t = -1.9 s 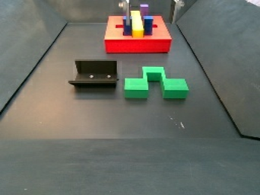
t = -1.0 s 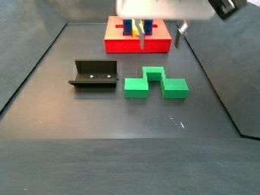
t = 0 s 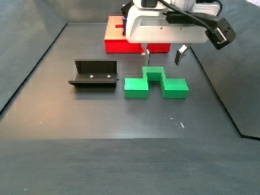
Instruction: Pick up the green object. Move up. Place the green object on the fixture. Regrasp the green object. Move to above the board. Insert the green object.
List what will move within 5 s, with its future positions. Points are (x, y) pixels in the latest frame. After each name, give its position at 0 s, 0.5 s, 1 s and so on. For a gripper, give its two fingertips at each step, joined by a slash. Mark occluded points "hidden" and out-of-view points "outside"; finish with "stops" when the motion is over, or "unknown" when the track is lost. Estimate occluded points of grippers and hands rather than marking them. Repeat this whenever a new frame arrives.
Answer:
green bridge-shaped block: (156, 84) (156, 84) (156, 84) (156, 84) (156, 84) (157, 84) (157, 83) (155, 82) (157, 79) (159, 70) (146, 55)
gripper: (146, 64)/(174, 64) (143, 66)/(171, 66) (138, 67)/(165, 67) (138, 70)/(166, 70) (138, 72)/(165, 73) (144, 73)/(161, 73) (145, 71)/(157, 72) (144, 71)/(156, 71) (146, 71)/(158, 71) (147, 56)/(160, 56) (134, 45)/(147, 46)

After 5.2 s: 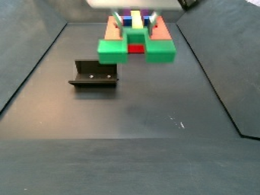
green bridge-shaped block: (136, 47) (120, 29) (103, 32) (91, 40) (86, 49) (89, 54) (91, 59) (91, 65) stops
gripper: (127, 35)/(141, 36) (111, 14)/(127, 14) (94, 13)/(111, 15) (86, 22)/(101, 25) (80, 33)/(94, 36) (79, 36)/(93, 39) (84, 43)/(98, 43) (84, 50)/(97, 51) (76, 49)/(106, 51) (72, 26)/(105, 31) (71, 24)/(103, 30)

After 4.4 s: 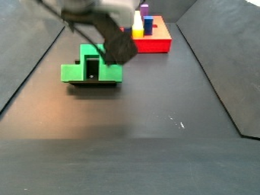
gripper: (72, 30)/(105, 34) (72, 24)/(105, 30) (62, 25)/(95, 29) (56, 26)/(92, 27) (56, 32)/(93, 28) (57, 26)/(92, 23) (64, 30)/(96, 29) (73, 44)/(102, 43) (75, 48)/(104, 48) (75, 52)/(103, 52) (78, 57)/(106, 57)

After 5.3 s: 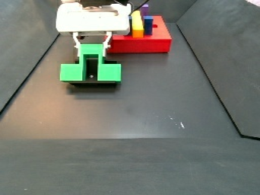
green bridge-shaped block: (91, 66) (90, 65) (85, 54) (80, 42) (73, 17) hidden hidden hidden hidden hidden hidden
gripper: (83, 57)/(100, 57) (85, 57)/(97, 57) (82, 55)/(95, 55) (81, 54)/(93, 54) (69, 13)/(84, 12) outside outside outside outside outside outside

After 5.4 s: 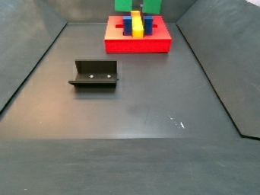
green bridge-shaped block: (138, 0) (139, 3) (140, 6) (140, 8) (138, 10) (137, 13) (136, 14) stops
gripper: outside outside outside outside outside (130, 2)/(140, 2) (130, 5)/(139, 5) stops

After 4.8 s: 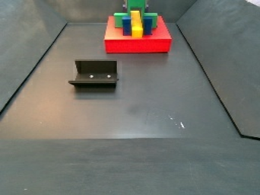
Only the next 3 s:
green bridge-shaped block: (136, 15) (137, 15) (137, 15) (136, 16) (137, 16) (137, 19) (137, 25)
gripper: (130, 6)/(140, 7) (131, 7)/(141, 7) (131, 7)/(141, 7) (130, 7)/(140, 7) (131, 8)/(141, 8) (131, 8)/(141, 8) (131, 17)/(141, 17)

